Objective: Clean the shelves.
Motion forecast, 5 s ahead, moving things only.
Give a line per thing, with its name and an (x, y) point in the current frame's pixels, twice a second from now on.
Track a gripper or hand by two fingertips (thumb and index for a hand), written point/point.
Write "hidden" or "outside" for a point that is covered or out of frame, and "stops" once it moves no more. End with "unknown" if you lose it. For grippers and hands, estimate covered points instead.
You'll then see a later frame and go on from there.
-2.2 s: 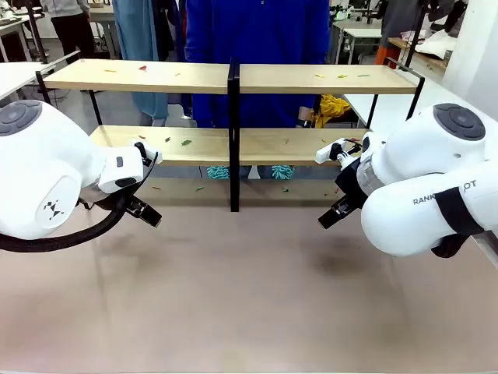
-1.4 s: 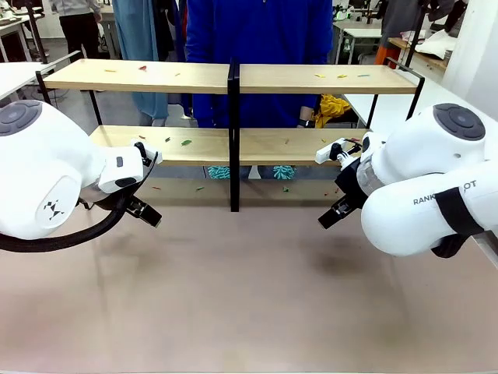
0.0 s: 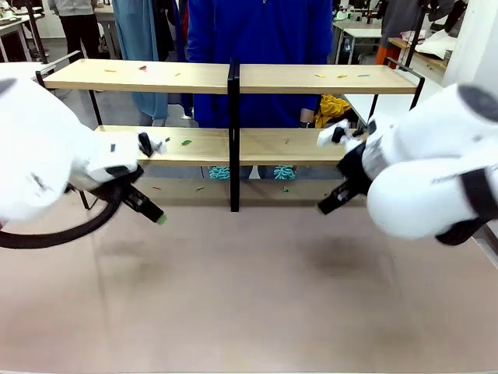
turquoise microfiber duster: (220, 164) (220, 164) (221, 164) (237, 123) (262, 56) (270, 13) (254, 8) (237, 3) (212, 3) (204, 8) (199, 15)
hand on the left: outside outside outside outside outside (262, 9)/(259, 23) (239, 6)/(243, 13) (216, 2)/(227, 4) (207, 9)/(230, 6) (209, 17)/(231, 10) (212, 25)/(232, 14)
robot's left gripper: (162, 222)/(138, 203) (69, 123)/(45, 101) (45, 82)/(1, 66) (72, 106)/(23, 86) (74, 57)/(10, 49) (75, 15)/(9, 12) (88, 39)/(25, 30) (87, 47)/(24, 34) (87, 58)/(25, 43) stops
robot's right gripper: (346, 193)/(320, 211) (411, 110)/(377, 127) (416, 93)/(365, 116) (398, 96)/(345, 118) (397, 106)/(337, 116) (397, 105)/(337, 113) (400, 103)/(338, 109) (399, 103)/(337, 108) (395, 99)/(333, 102) (375, 83)/(307, 83) (381, 73)/(309, 71)

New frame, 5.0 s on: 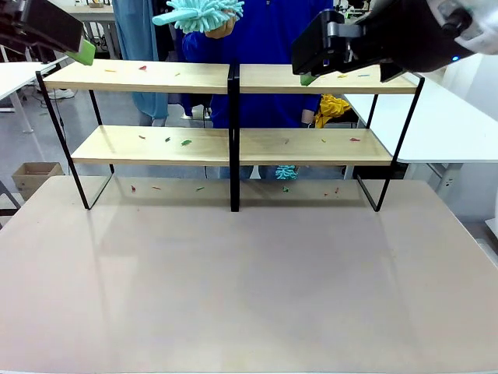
turquoise microfiber duster: (199, 15) (198, 21) stops
hand on the left: (212, 25)/(232, 14) (213, 31)/(231, 21) (212, 29)/(231, 18) (213, 29)/(232, 18) (214, 31)/(232, 20) stops
robot's left gripper: (88, 58)/(25, 43) (88, 58)/(25, 43) (88, 58)/(25, 43) (88, 58)/(25, 43) (103, 55)/(55, 54) (101, 29)/(80, 62) (128, 12)/(114, 57) outside/(158, 49) (181, 5)/(177, 54) (185, 26)/(185, 35) (184, 27)/(184, 31)
robot's right gripper: (381, 73)/(309, 71) (388, 64)/(316, 62) stops

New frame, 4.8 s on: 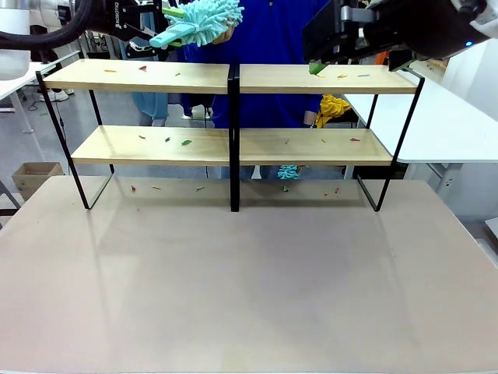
turquoise microfiber duster: (198, 23) (199, 18) hidden hidden hidden hidden hidden hidden hidden (83, 137) (95, 171)
turquoise microfiber duster: (289, 164) (293, 164) (299, 169) (304, 173) (310, 177) (304, 172) (280, 162) (285, 137) (261, 138) (268, 160) (309, 164)
hand on the left: (216, 34)/(233, 24) (216, 30)/(236, 20) (218, 82)/(229, 78) (219, 133)/(221, 135) (222, 174)/(217, 182) (223, 173)/(219, 181) outside (260, 116)/(255, 124) (251, 107)/(246, 113) (273, 124)/(265, 126) (309, 127)/(300, 131)
hand on the right: (299, 156)/(300, 168) (303, 156)/(305, 167) (303, 162)/(308, 171) (304, 169)/(312, 175) (305, 175)/(315, 179) (308, 165)/(317, 173) (306, 145)/(308, 155) (313, 137)/(316, 148) (321, 144)/(325, 155) (319, 146)/(321, 157) outside
robot's left gripper: (184, 20)/(183, 39) (183, 26)/(183, 32) (153, 15)/(152, 22) outside outside outside outside outside outside outside outside

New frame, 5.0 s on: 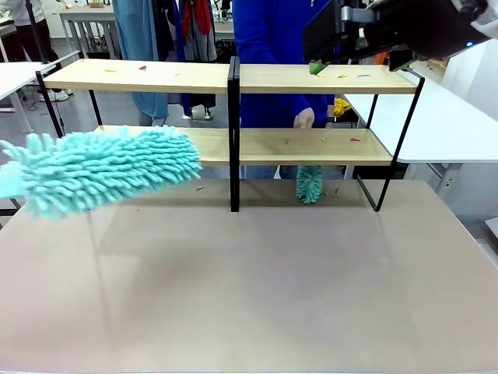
turquoise microfiber duster: (95, 171) (152, 176) (158, 195) (223, 175) (265, 153) (268, 146) (266, 146) (283, 147) (299, 149) (304, 148) (316, 142)
turquoise microfiber duster: (309, 164) (336, 162) (338, 162) (349, 162) (355, 159) (324, 136) hidden (226, 167) hidden hidden hidden
red paper scrap: (337, 190) hidden hidden hidden hidden (371, 190) stops
orange paper scrap: (326, 194) hidden hidden hidden hidden (374, 193) stops
hand on the left: (309, 127)/(300, 131) (330, 125)/(323, 130) (332, 125)/(325, 130) (337, 122)/(332, 130) (338, 119)/(331, 128) (306, 113)/(300, 122) outside outside (219, 173)/(214, 179) (219, 173)/(214, 179) outside
hand on the right: outside outside outside outside outside (332, 150)/(335, 160) (325, 156)/(324, 168) (308, 169)/(309, 176) (311, 171)/(315, 178) (311, 171)/(314, 178) outside
robot's left gripper: outside (93, 210)/(89, 212) (113, 219)/(109, 222) (185, 210)/(180, 212) (249, 185)/(243, 187) (263, 172)/(257, 174) (267, 175)/(261, 176) (282, 177)/(277, 178) (298, 179)/(292, 181) (299, 177)/(294, 178) (308, 171)/(303, 172)

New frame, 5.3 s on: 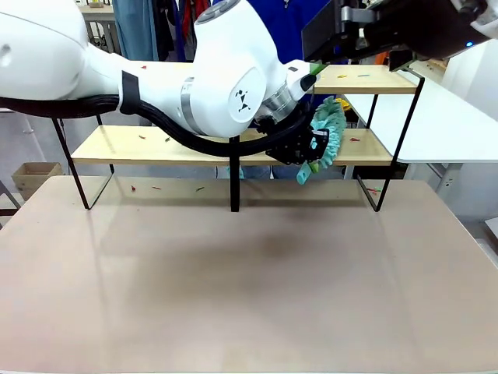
turquoise microfiber duster: (324, 139) (331, 143) (339, 148) (324, 168) (316, 179) (311, 177) (310, 177) (313, 183) (302, 177) (261, 154) hidden
turquoise microfiber duster: (233, 168) (211, 99) (189, 31) (182, 45) (154, 36) hidden hidden (113, 60) (177, 46) (218, 153) (221, 156)
yellow paper strip: hidden hidden hidden hidden (110, 71) hidden hidden (70, 252) (86, 254) stops
red paper scrap: (142, 68) hidden hidden hidden hidden hidden hidden (42, 282) (38, 289) stops
magenta paper scrap: (355, 139) hidden hidden hidden (380, 241) stops
hand on the left: outside outside (171, 11)/(169, 22) outside outside outside outside outside outside (206, 129)/(200, 137) (211, 130)/(205, 138)
hand on the right: outside outside (309, 146)/(311, 157) (304, 147)/(307, 158) (301, 148)/(303, 159) (299, 148)/(301, 159) (296, 148)/(299, 159) (294, 148)/(296, 159) (292, 148)/(294, 159) outside outside
robot's left gripper: (316, 169)/(311, 170) (326, 175)/(320, 175) (325, 175)/(320, 176) (282, 184)/(277, 184) (244, 204)/(242, 204) (243, 195)/(240, 194) (252, 199)/(250, 199) (235, 200)/(234, 200) (230, 198)/(229, 198) (130, 167)/(132, 167) outside

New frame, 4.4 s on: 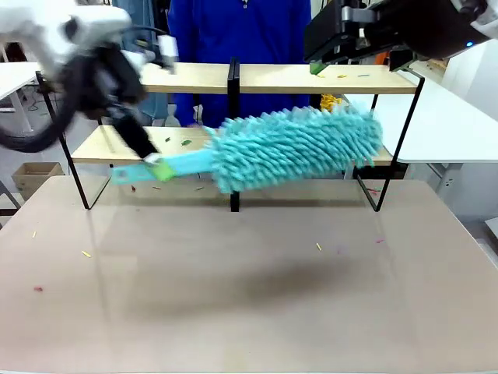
turquoise microfiber duster: (261, 154) hidden hidden hidden hidden hidden hidden (107, 198) (120, 192) (151, 174) (170, 157)
turquoise microfiber duster: (218, 152) (220, 155) (223, 159) (254, 132) (292, 97) (330, 62) (350, 57) (366, 59) (385, 60) (387, 48) (371, 8)
yellow paper strip: (319, 76) (319, 76) (319, 76) hidden hidden hidden hidden hidden hidden (380, 157) (380, 157)
yellow paper scrap: (342, 76) (342, 76) (342, 76) (344, 76) (348, 76) (352, 76) hidden hidden hidden (408, 207) (408, 207)
hand on the left: (205, 129)/(198, 137) (210, 130)/(204, 138) (216, 130)/(210, 139) outside outside outside outside outside outside outside outside
hand on the right: outside outside (304, 154)/(307, 165) (312, 154)/(314, 165) (322, 153)/(323, 164) (332, 153)/(333, 164) (336, 154)/(337, 165) (338, 155)/(340, 167) (338, 156)/(341, 168) (337, 156)/(339, 167) (335, 156)/(334, 167)
robot's left gripper: (163, 177)/(164, 177) outside outside outside outside outside outside outside (5, 249)/(5, 248) (104, 211)/(101, 211) (141, 186)/(137, 186)

